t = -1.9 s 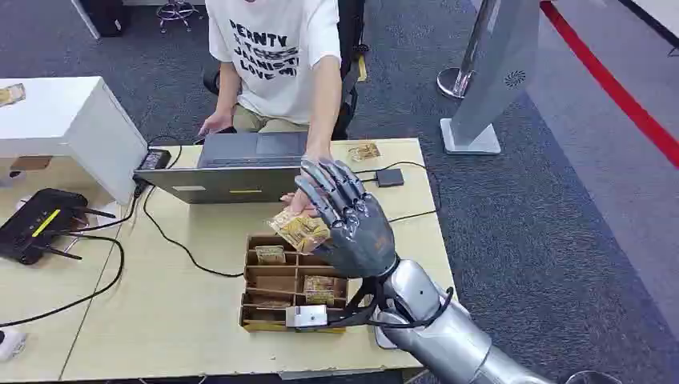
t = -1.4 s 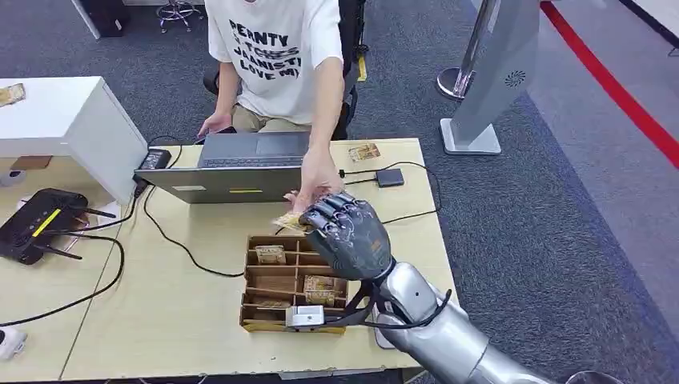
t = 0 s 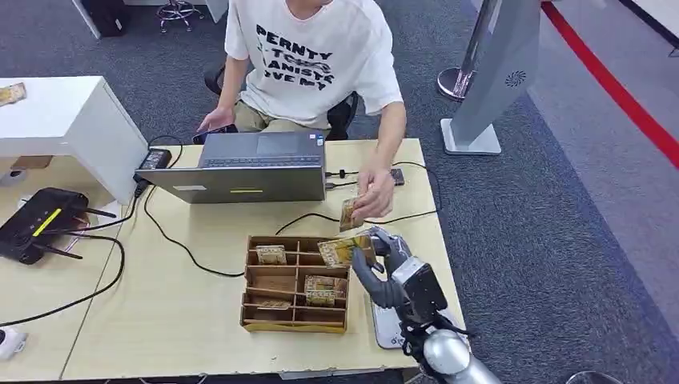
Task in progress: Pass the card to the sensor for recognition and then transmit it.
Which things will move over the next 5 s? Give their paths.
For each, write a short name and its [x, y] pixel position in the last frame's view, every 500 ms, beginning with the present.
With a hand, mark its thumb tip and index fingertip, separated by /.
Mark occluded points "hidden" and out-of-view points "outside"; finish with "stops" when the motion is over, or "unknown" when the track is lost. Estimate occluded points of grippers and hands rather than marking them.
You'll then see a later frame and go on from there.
yellow printed card: [347, 250] [391, 273] [414, 294] [407, 310] [395, 319] stops
yellow printed card: [352, 213] [335, 242] [328, 254] stops
yellow printed card: [320, 294] [320, 294] [321, 302] [321, 308] stops
grey card reader: [395, 316] [395, 316] [395, 316] [391, 321] [386, 326] [385, 328] stops
black smartphone: [215, 134] [215, 137] [215, 139] [215, 139] [213, 130] [221, 122] [223, 122] [216, 128] [213, 129] [215, 126] [217, 122]
robot hand: [356, 251]/[360, 234] [400, 274]/[405, 259] [421, 297]/[426, 282] [413, 312]/[419, 296] [402, 318]/[409, 301] [401, 317]/[408, 301] [401, 320]/[407, 302] [402, 322]/[405, 303] [401, 322]/[403, 303] stops
human hand on the right: [358, 197]/[354, 215] [342, 235]/[342, 260] [319, 273]/[323, 294] [314, 203]/[314, 225] [314, 109]/[315, 128] [305, 108]/[307, 119] [297, 110]/[300, 119] [324, 122]/[328, 132] [339, 129]/[344, 141] [341, 132]/[347, 143] [341, 135]/[349, 145]

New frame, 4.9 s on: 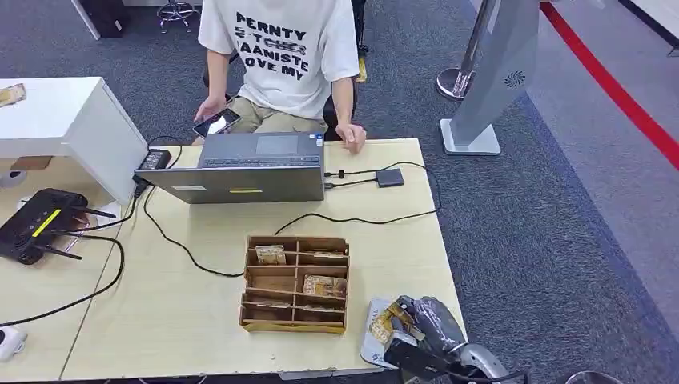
yellow printed card: [392, 321] [393, 318] [394, 314] [396, 310] [401, 299] [405, 287] [423, 286] [438, 267] [415, 198] [383, 151] [366, 131]
black smartphone: [216, 123] [220, 120] [224, 117] [227, 114] [223, 111] [220, 108] [219, 111] [216, 111] [216, 110] [213, 113] [210, 113]
robot hand: [396, 321]/[399, 302] [396, 317]/[400, 298] [397, 313]/[401, 295] [398, 309]/[402, 291] [401, 299]/[403, 284] [404, 289]/[404, 277] [414, 282]/[412, 273] [440, 273]/[440, 261] [419, 205]/[417, 194] [383, 155]/[383, 143] [362, 137]/[364, 124]
human hand on the left: [196, 120]/[207, 130] [208, 116]/[210, 127] [219, 112]/[214, 123] [230, 108]/[217, 119] [214, 106]/[214, 117] [198, 103]/[210, 115] [195, 105]/[209, 117] [193, 105]/[207, 117] [193, 105]/[207, 117] [190, 107]/[203, 118] [187, 106]/[200, 118]
human hand on the right: [342, 135]/[349, 145] [341, 135]/[348, 145] [339, 135]/[347, 144] [338, 135]/[346, 143] [337, 135]/[344, 144] [335, 136]/[343, 144] [333, 138]/[341, 148] [334, 137]/[343, 148] [334, 137]/[343, 148] [361, 121]/[351, 140] [362, 116]/[362, 130]

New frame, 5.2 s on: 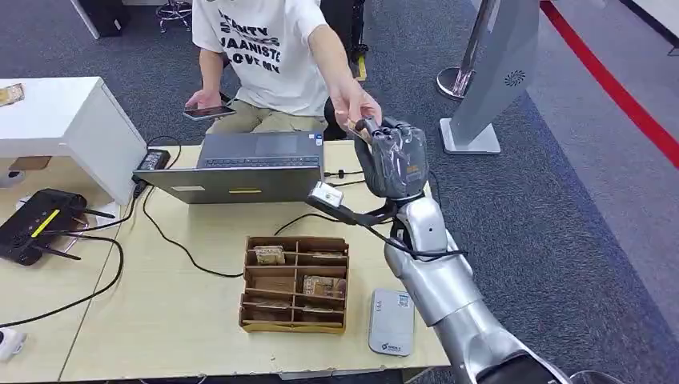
yellow printed card: [364, 130] [335, 129] [343, 141] [351, 153] [358, 161] stops
robot hand: [359, 139]/[361, 125] [347, 158]/[349, 107] [342, 204]/[342, 168] [337, 250]/[335, 228] [332, 289]/[328, 276] [324, 294]/[323, 269] [311, 294]/[308, 256] [298, 286]/[294, 250] [301, 278]/[296, 251] [315, 273]/[309, 248] [320, 275]/[314, 250]
human hand on the right: [355, 118]/[367, 125] [336, 120]/[348, 123] [342, 133]/[353, 137] [347, 146]/[359, 150] [351, 156]/[363, 161] [351, 154]/[361, 159] stops

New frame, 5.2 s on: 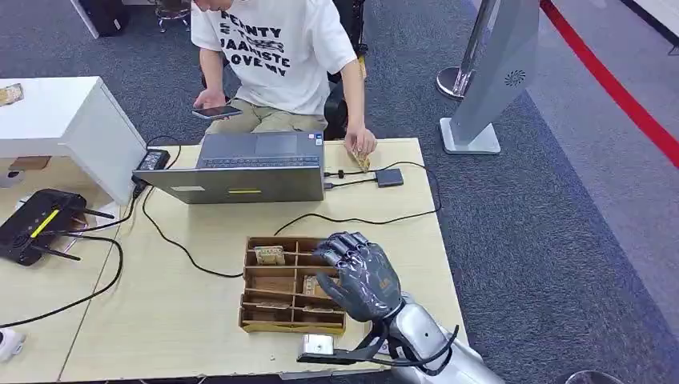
robot hand: [319, 277]/[314, 252] [319, 274]/[313, 251] [320, 272]/[314, 248] [325, 268]/[318, 242] [329, 265]/[322, 237] [331, 266]/[324, 242] [332, 268]/[327, 250] [331, 268]/[327, 254] [330, 267]/[327, 253] [334, 265]/[331, 250] [338, 261]/[336, 247]

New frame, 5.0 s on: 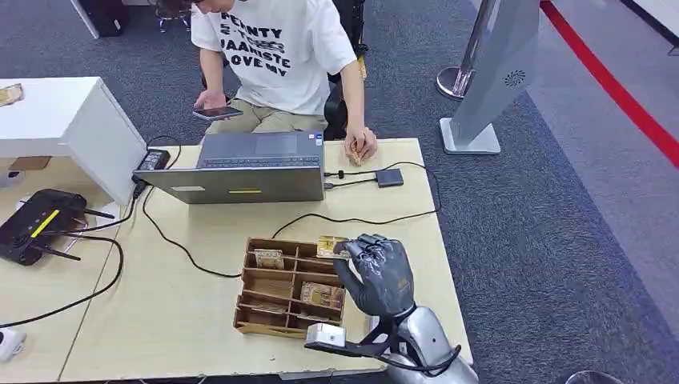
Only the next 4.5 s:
yellow printed card: [354, 154] [355, 149] [357, 144] [360, 146] [365, 153] [368, 157] stops
yellow printed card: [333, 247] [341, 228] [340, 197] [334, 168] [332, 154] [330, 153] [332, 151] [348, 142] [340, 157] [338, 159]
robot hand: [338, 261]/[336, 247] [347, 245]/[345, 232] [344, 212]/[343, 200] [336, 182]/[335, 169] [334, 168]/[332, 154] [333, 167]/[330, 153] [326, 177]/[326, 151] [302, 208]/[317, 137] [333, 237]/[323, 183] [359, 264]/[300, 238]
human hand on the left: [195, 106]/[209, 118] [195, 106]/[209, 118] [195, 106]/[208, 118] [194, 105]/[207, 118] [193, 105]/[207, 118] [192, 106]/[205, 118] [190, 107]/[203, 119] [190, 107]/[204, 118] [214, 109]/[206, 114] [193, 102]/[200, 110]
human hand on the right: [348, 152]/[359, 150] [346, 149]/[360, 146] [346, 144]/[365, 145] [346, 143]/[367, 150] [341, 144]/[360, 150] [336, 142]/[345, 144] [338, 144]/[334, 141] [346, 133]/[360, 138] [342, 148]/[354, 151] [341, 149]/[350, 153]

